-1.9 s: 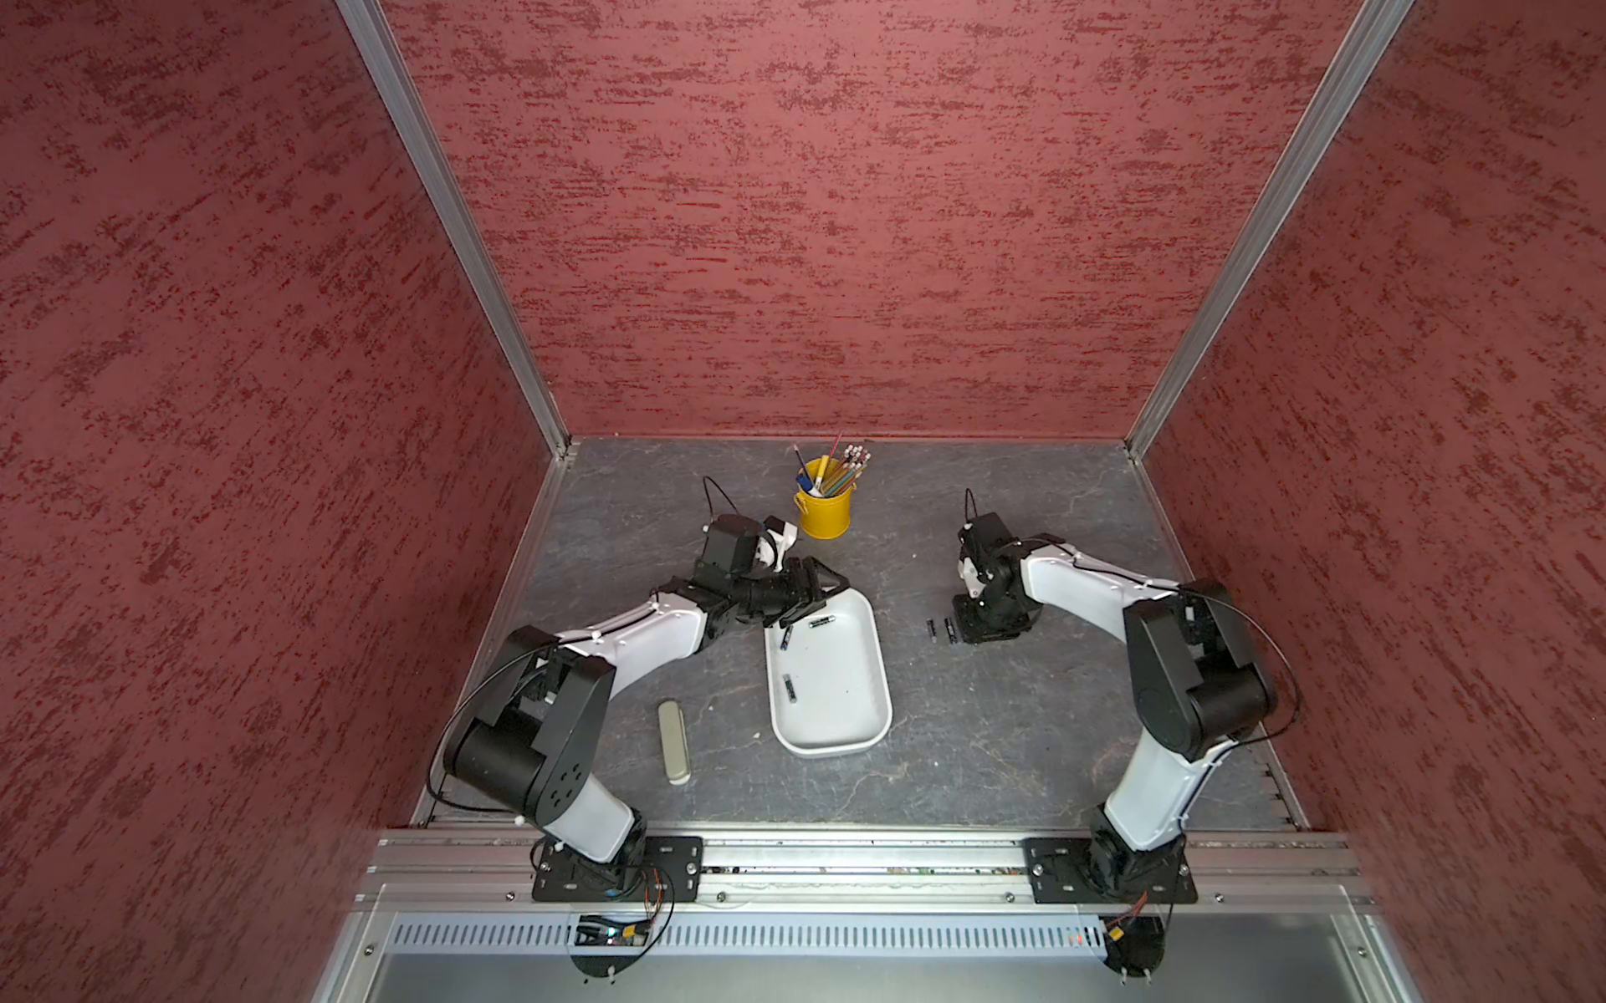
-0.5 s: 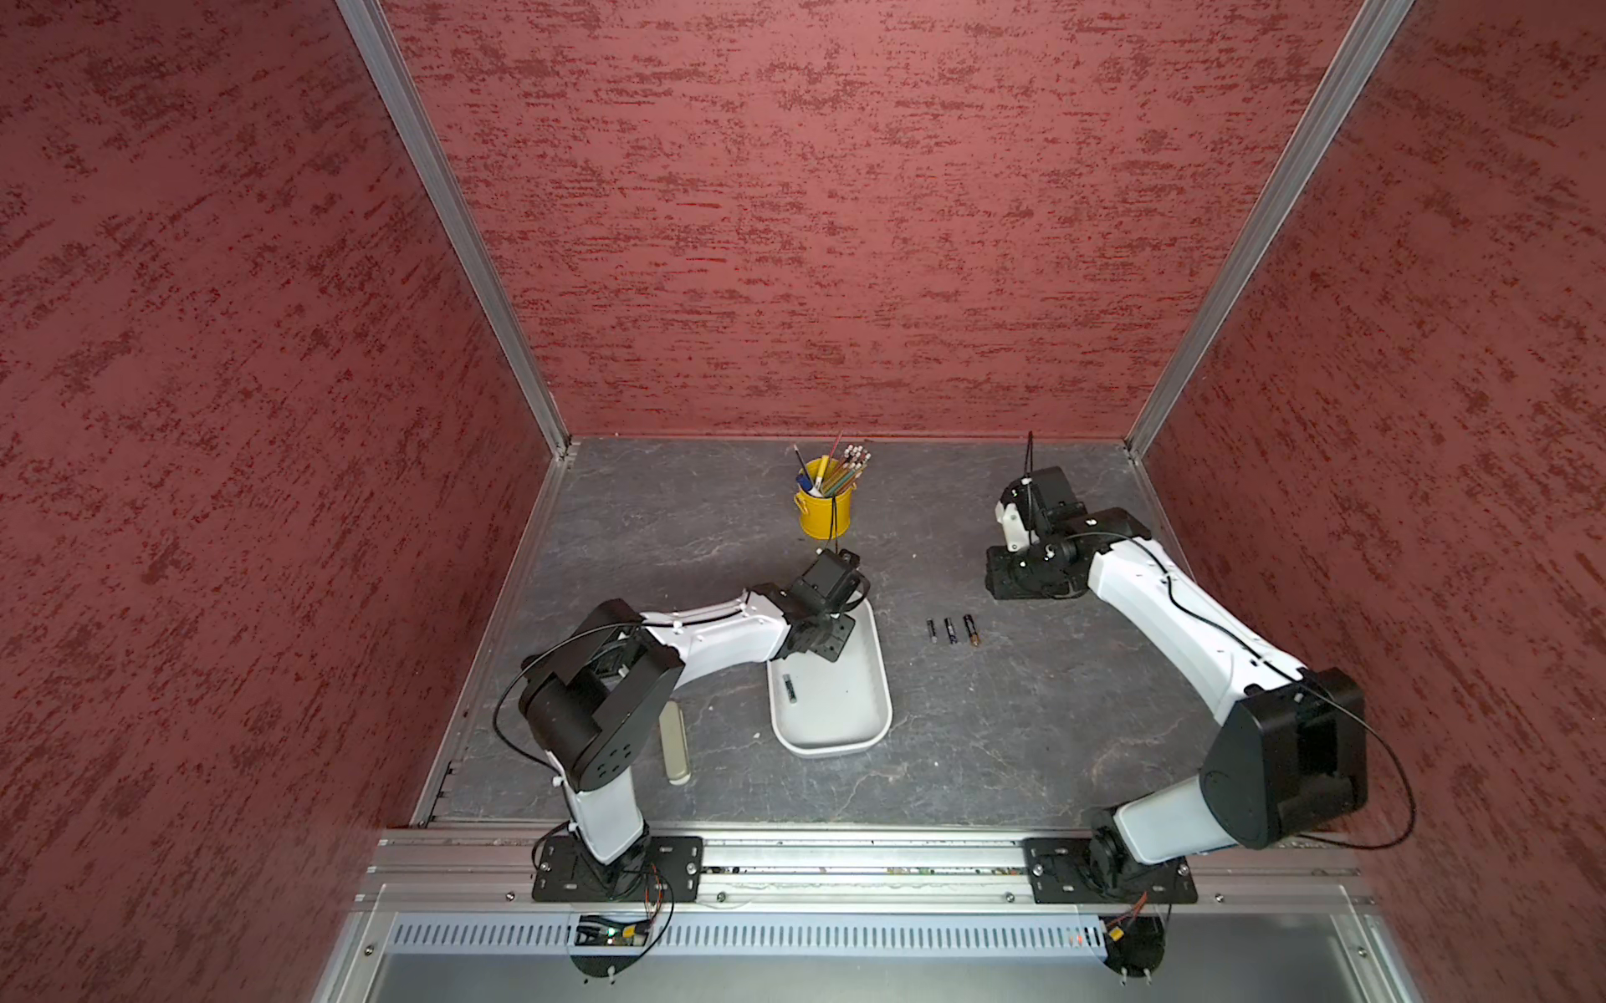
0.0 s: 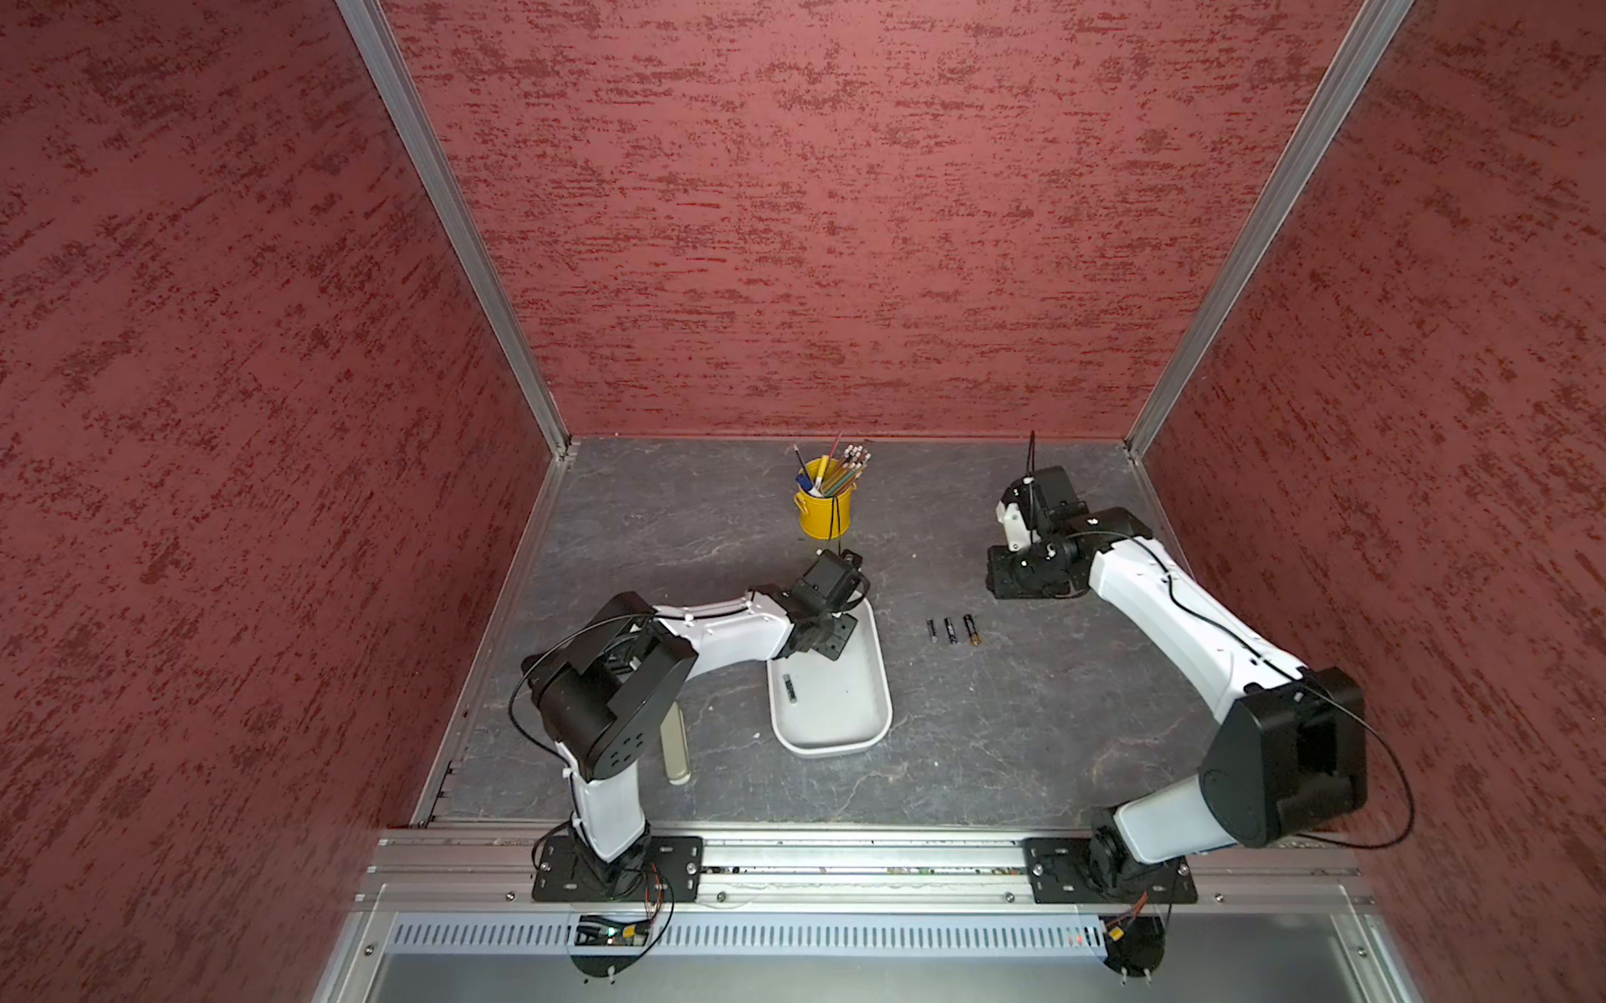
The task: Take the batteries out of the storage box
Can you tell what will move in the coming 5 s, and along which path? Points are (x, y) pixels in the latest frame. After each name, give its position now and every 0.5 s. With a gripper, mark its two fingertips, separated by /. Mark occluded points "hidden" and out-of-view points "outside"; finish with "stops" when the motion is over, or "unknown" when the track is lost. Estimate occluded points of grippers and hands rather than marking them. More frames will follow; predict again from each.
robot's left gripper: (815, 615)/(842, 631) (820, 623)/(843, 636) (826, 632)/(837, 638) (834, 624)/(843, 628) (822, 622)/(841, 631) (828, 626)/(841, 631) (839, 631)/(844, 633) (885, 599)/(890, 598) (898, 574)/(901, 572) stops
robot's right gripper: (989, 584)/(1009, 584) (988, 584)/(1007, 584) (984, 588)/(1003, 589) (978, 585)/(998, 587) (974, 583)/(995, 585) (974, 583)/(995, 585) (967, 599)/(986, 602) (932, 583)/(949, 587) (909, 576)/(922, 582) (900, 578)/(912, 584) (894, 581)/(905, 586)

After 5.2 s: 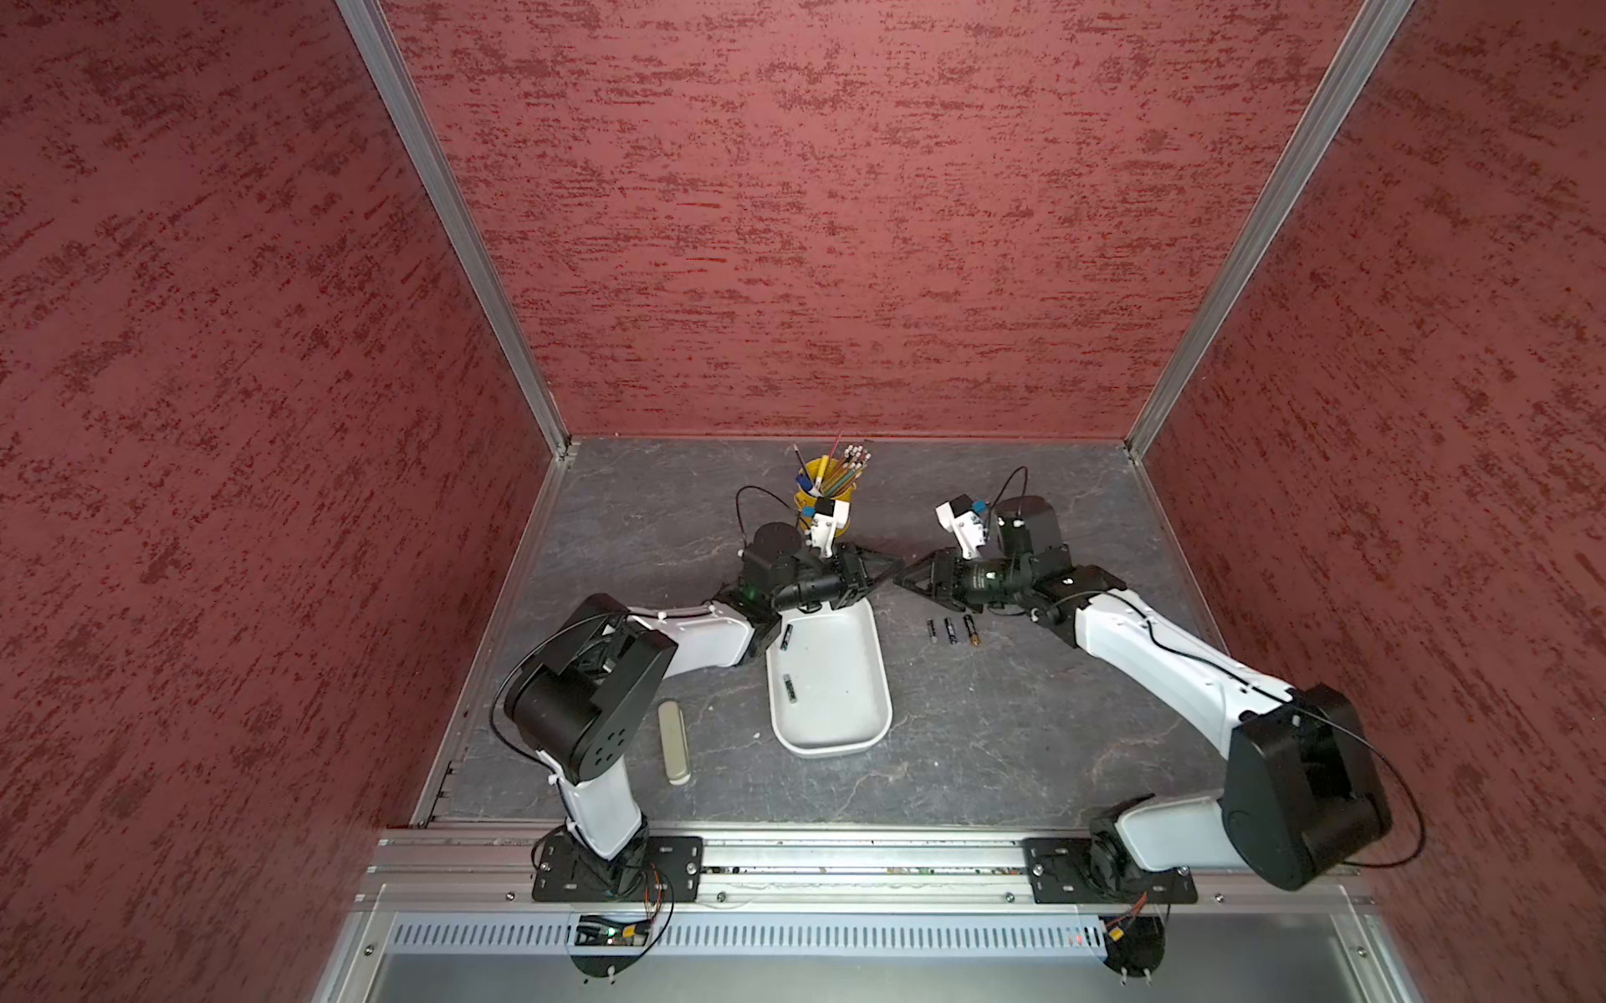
small dark battery: (898, 579) (905, 586) (912, 593) (916, 597) hidden hidden hidden hidden hidden hidden (991, 634)
robot's left gripper: (901, 565)/(904, 563) (902, 563)/(904, 561) (896, 574)/(907, 561) (845, 550)/(865, 539) (829, 575)/(852, 565) (826, 580)/(850, 570) (825, 582)/(849, 571) (825, 583)/(849, 572) (824, 586)/(848, 575) (823, 589)/(847, 577) (809, 572)/(846, 574)
robot's right gripper: (893, 580)/(902, 584) (891, 579)/(895, 582) (894, 583)/(897, 584) (943, 628)/(949, 629) (990, 645)/(997, 644) (995, 648)/(1002, 647) (993, 639)/(1000, 638) (990, 644)/(1000, 642) (990, 644)/(1000, 642) (991, 638)/(1003, 636) (985, 602)/(998, 602)

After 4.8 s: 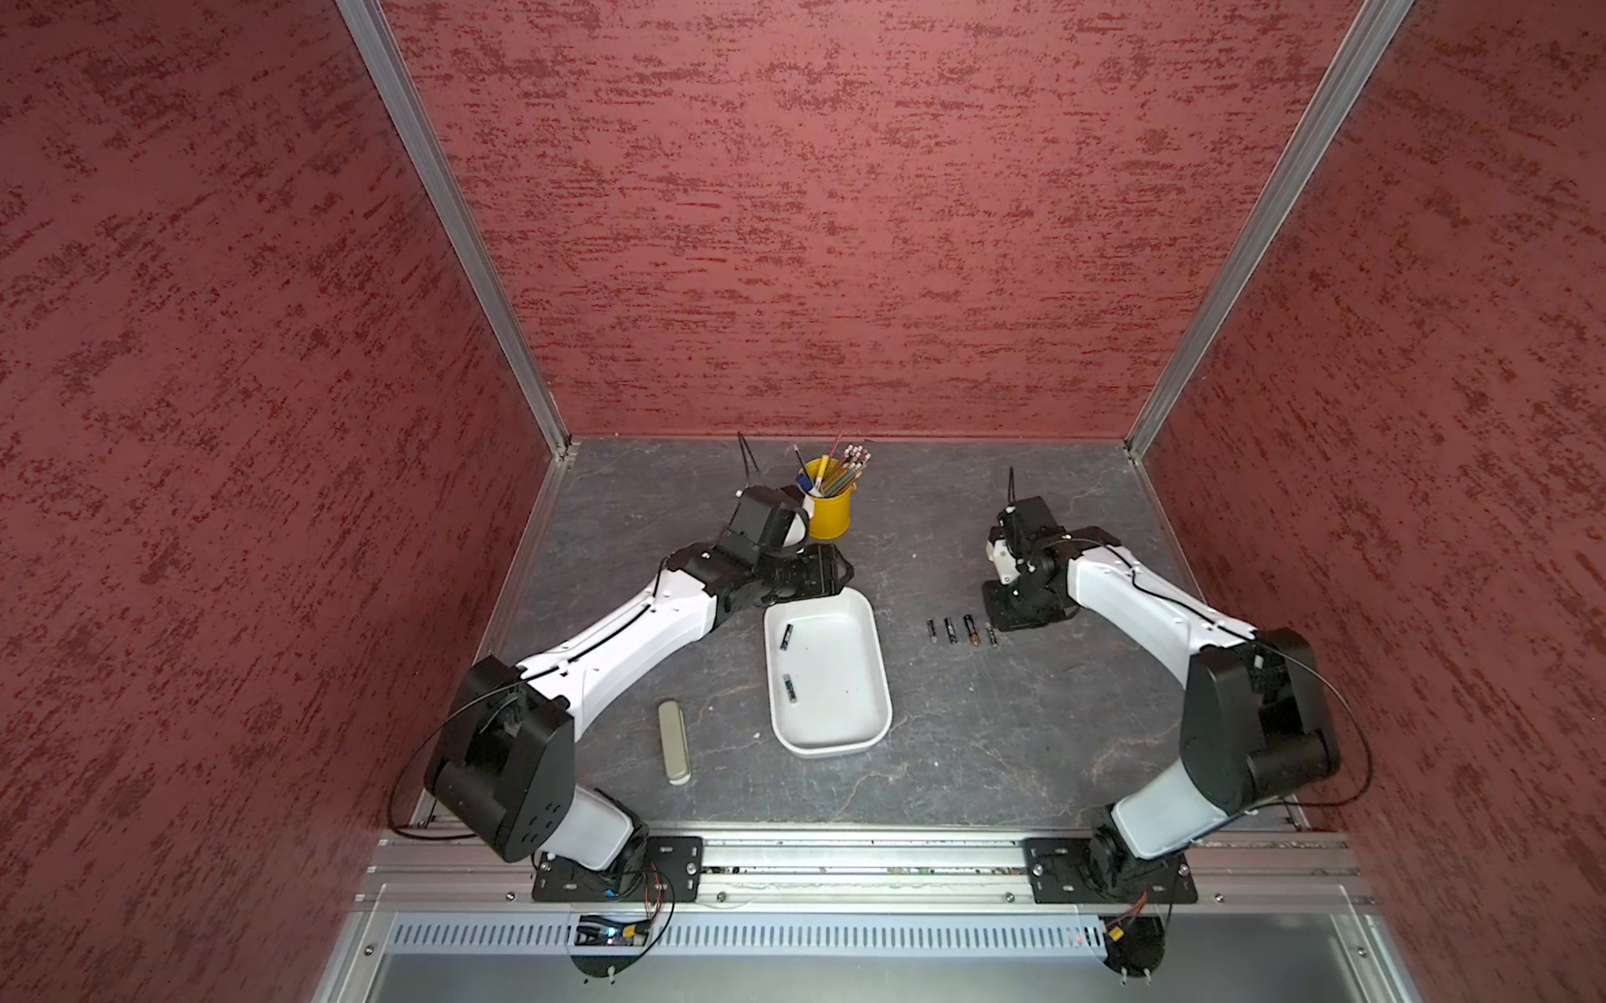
small dark battery: (788, 637) hidden hidden hidden hidden hidden hidden hidden hidden (873, 587) (873, 587)
robot's left gripper: (819, 578)/(851, 573) (789, 613)/(826, 625) (781, 638)/(810, 651) (789, 637)/(816, 647) (780, 633)/(812, 647) (801, 640)/(828, 648) (817, 645)/(824, 646) (840, 626)/(844, 627) (864, 608)/(867, 607) stops
robot's right gripper: (994, 622)/(1006, 620) (979, 601)/(991, 601) (974, 591)/(986, 591) (975, 593)/(987, 594) (976, 598)/(988, 598) (978, 600)/(991, 600) (976, 599)/(990, 600) (936, 599)/(949, 604) (887, 550)/(896, 558) (876, 558)/(885, 566) (871, 566)/(880, 574)

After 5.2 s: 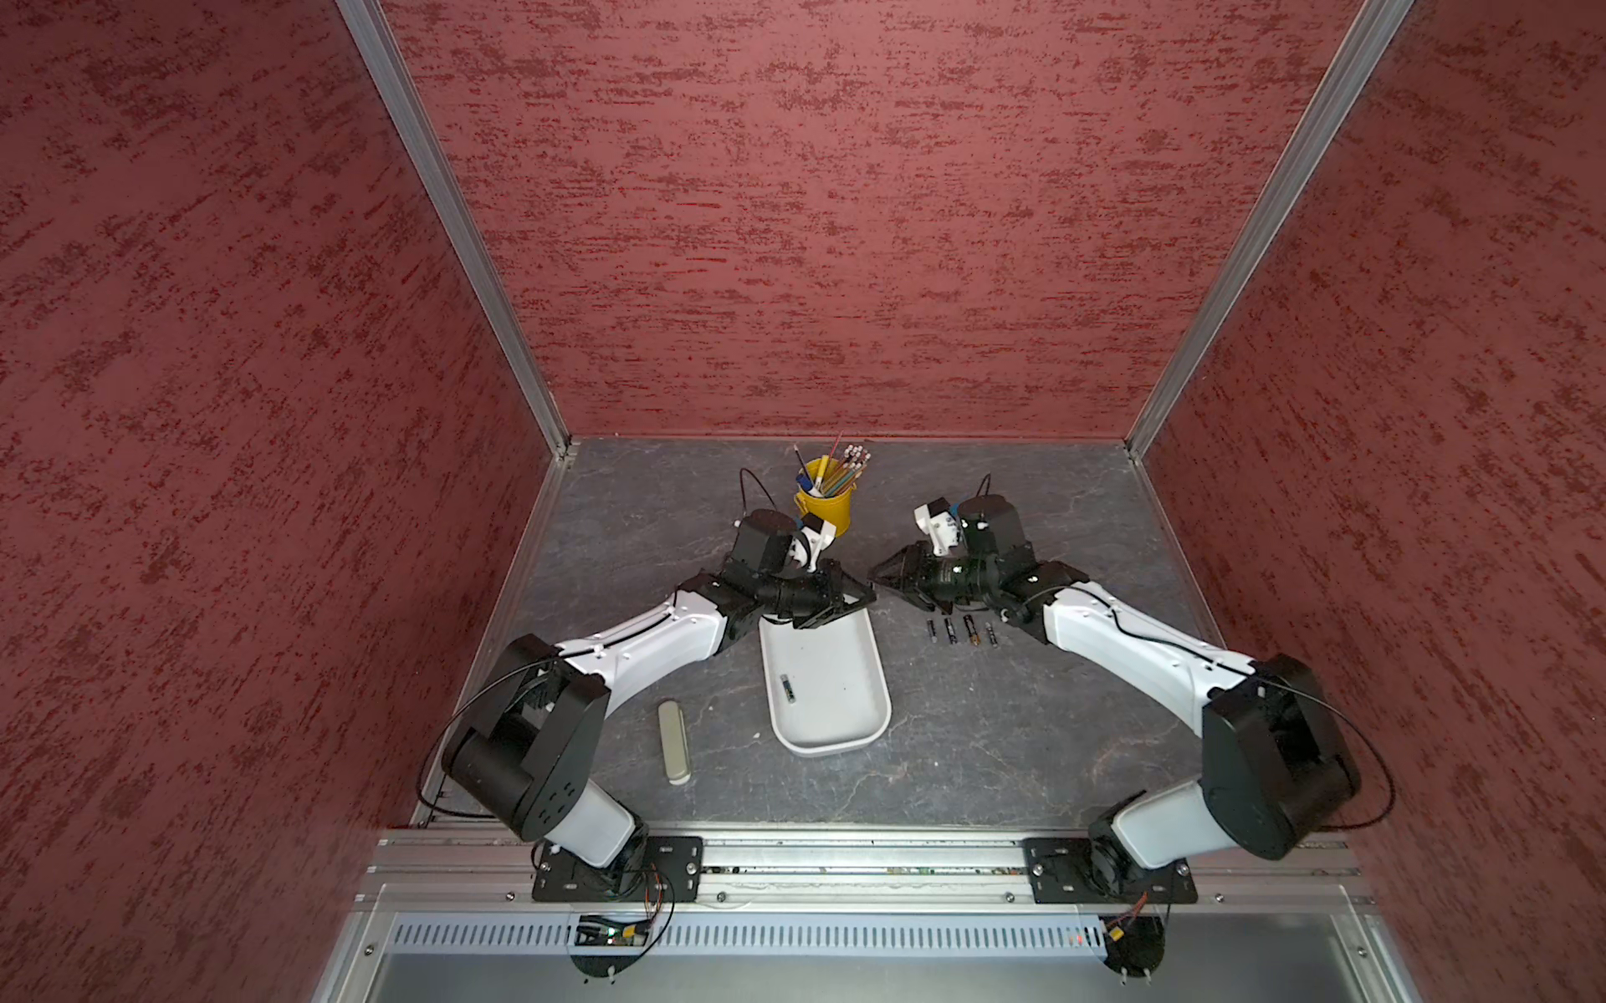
small dark battery: (873, 587) (873, 587) (873, 587) (876, 594) (907, 608) (917, 627) stops
robot's left gripper: (871, 599)/(874, 597) (871, 598)/(874, 596) (869, 599)/(876, 595) (850, 602)/(869, 589) (821, 586)/(839, 572) (820, 593)/(838, 579) (820, 597)/(837, 583) stops
robot's right gripper: (867, 576)/(876, 583) (865, 581)/(872, 587) (865, 581)/(868, 583) (874, 593)/(877, 595) (906, 603)/(911, 604) (914, 625)/(919, 626) stops

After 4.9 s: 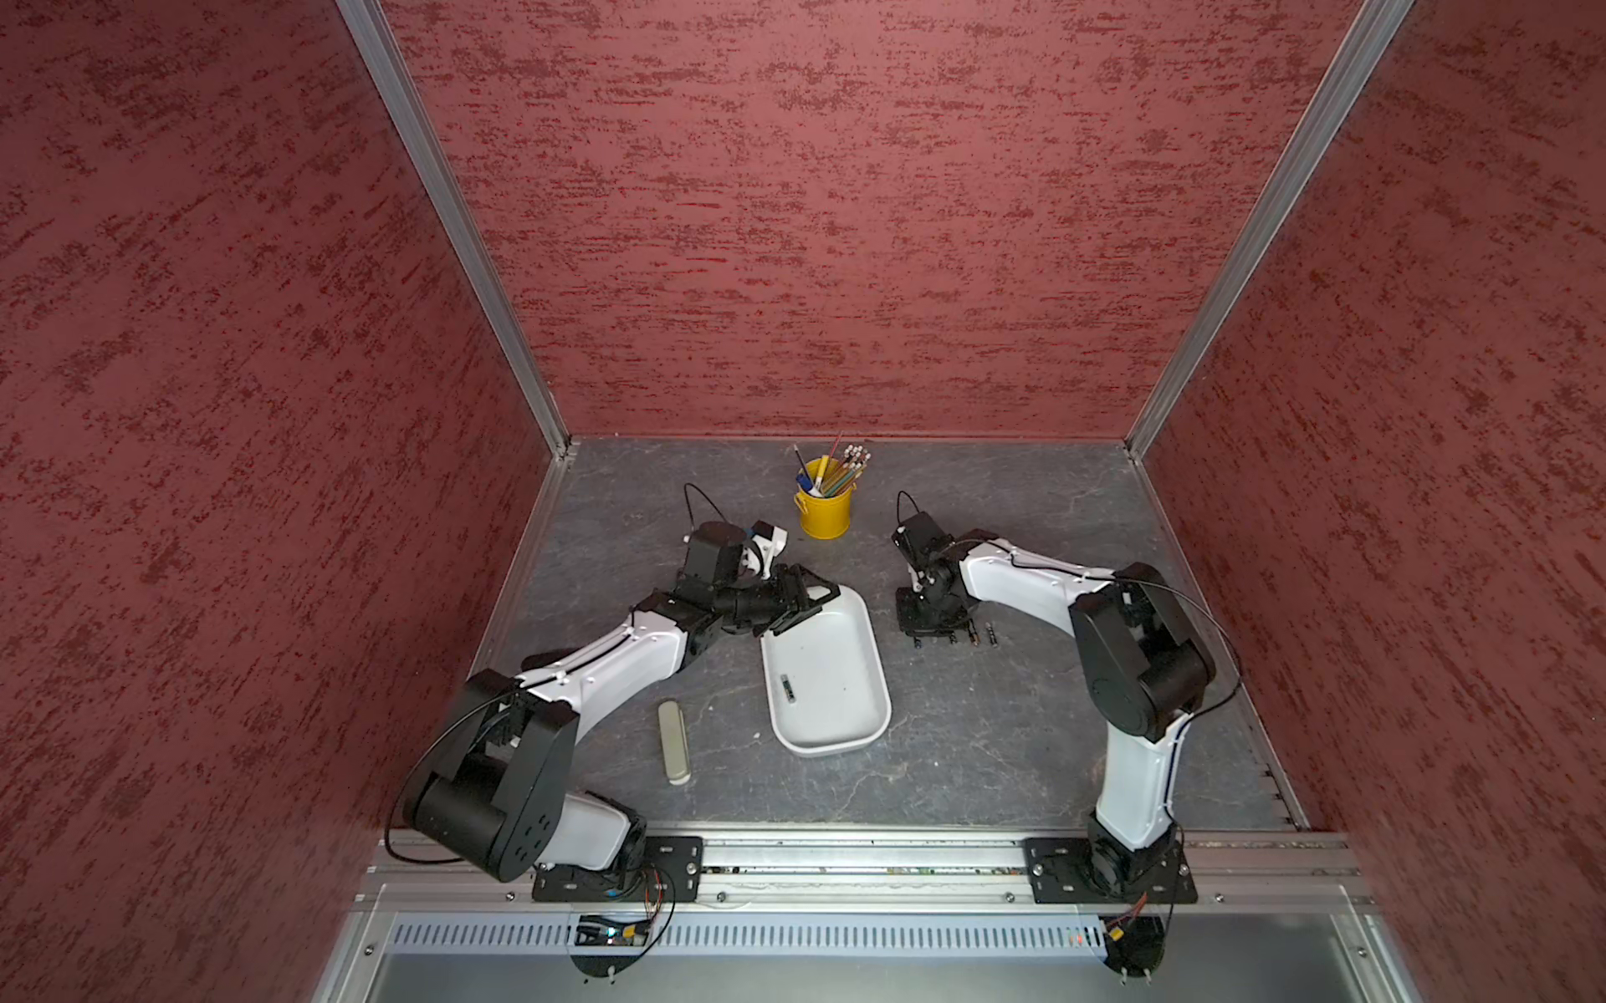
robot's left gripper: (821, 605)/(838, 592) (821, 607)/(838, 594) (791, 585)/(809, 568) (737, 593)/(752, 571) (734, 610)/(748, 588) (734, 613)/(748, 590) (734, 622)/(748, 599) (734, 617)/(748, 595) (737, 620)/(752, 598) (749, 623)/(766, 603) (752, 625)/(770, 605)
robot's right gripper: (911, 632)/(921, 632) (910, 629)/(922, 629) (904, 599)/(920, 598) (816, 649)/(832, 646) (777, 686)/(794, 683) (779, 686)/(794, 682) (791, 691)/(805, 688) (795, 690)/(801, 688) (799, 669)/(804, 667) (873, 602)/(880, 601) (1006, 627)/(1014, 627)

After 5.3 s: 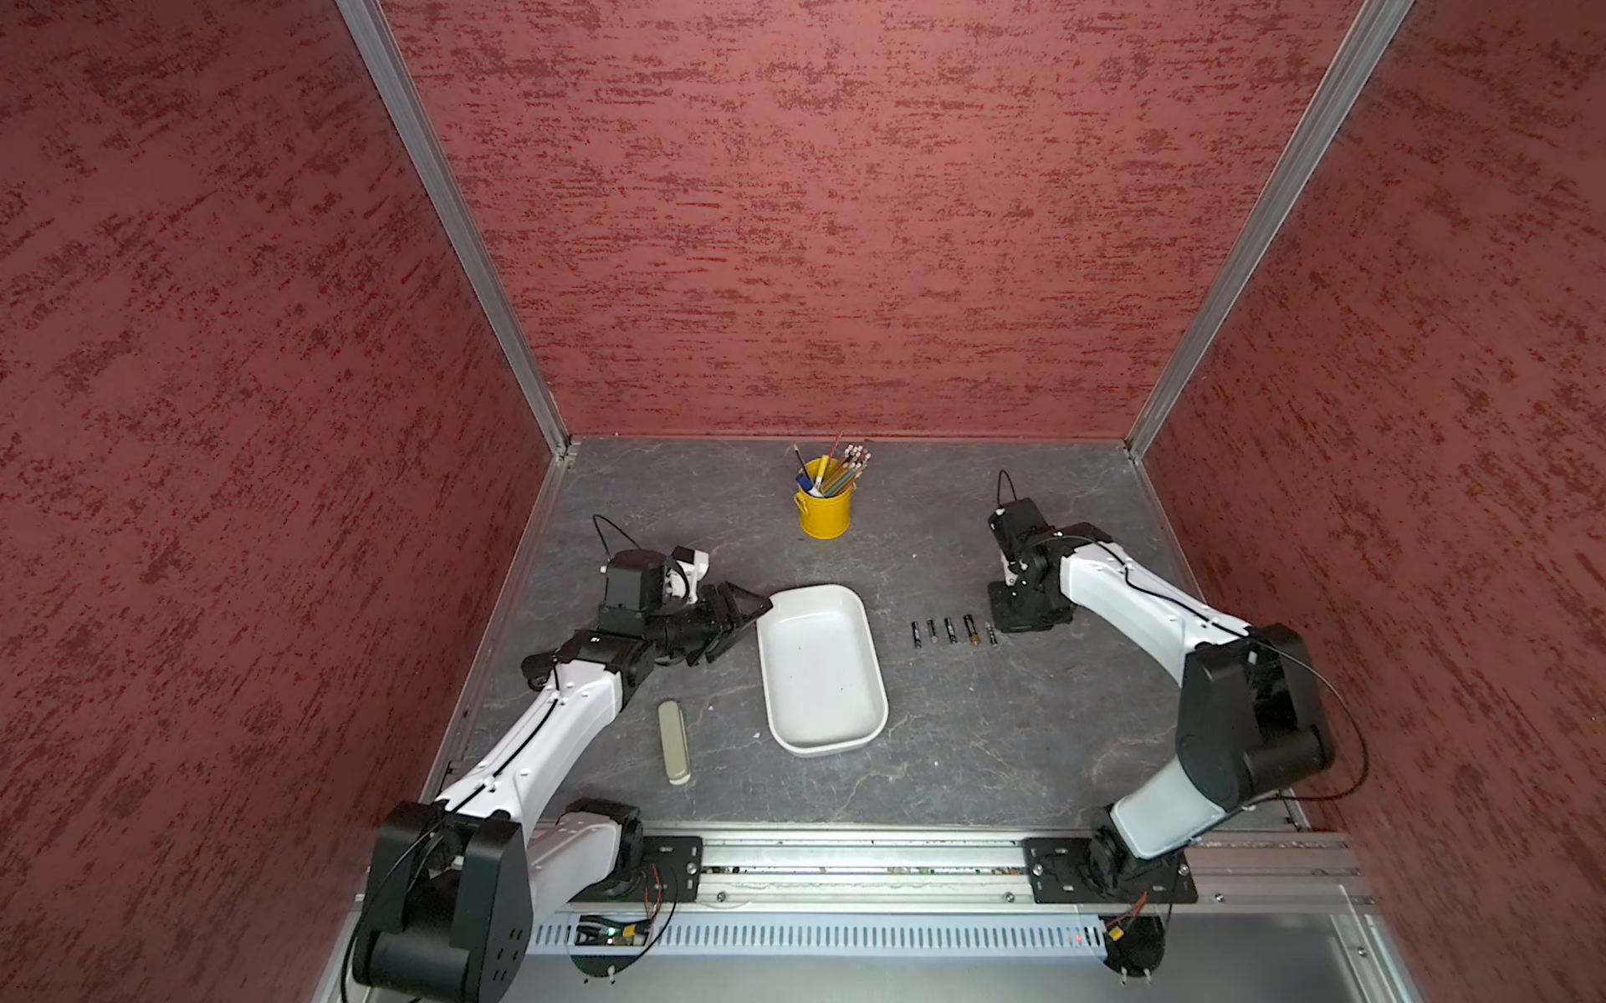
robot's left gripper: (753, 625)/(771, 605) (754, 626)/(772, 606) (756, 623)/(775, 603) (758, 624)/(776, 604) (758, 625)/(777, 605) (758, 619)/(777, 599) (680, 552)/(721, 525) (624, 564)/(684, 558) (602, 534)/(663, 525) (623, 569)/(681, 562) (617, 570)/(677, 562)
robot's right gripper: (1014, 624)/(1022, 623) (1006, 623)/(1014, 622) (1003, 630)/(1011, 629) (1003, 635)/(1011, 634) (1002, 635)/(1013, 633) (1011, 621)/(1023, 619) (1002, 561)/(1066, 559) (1024, 567)/(1087, 571) (1030, 557)/(1091, 564) (1028, 578)/(1089, 584) (1020, 565)/(1082, 567)

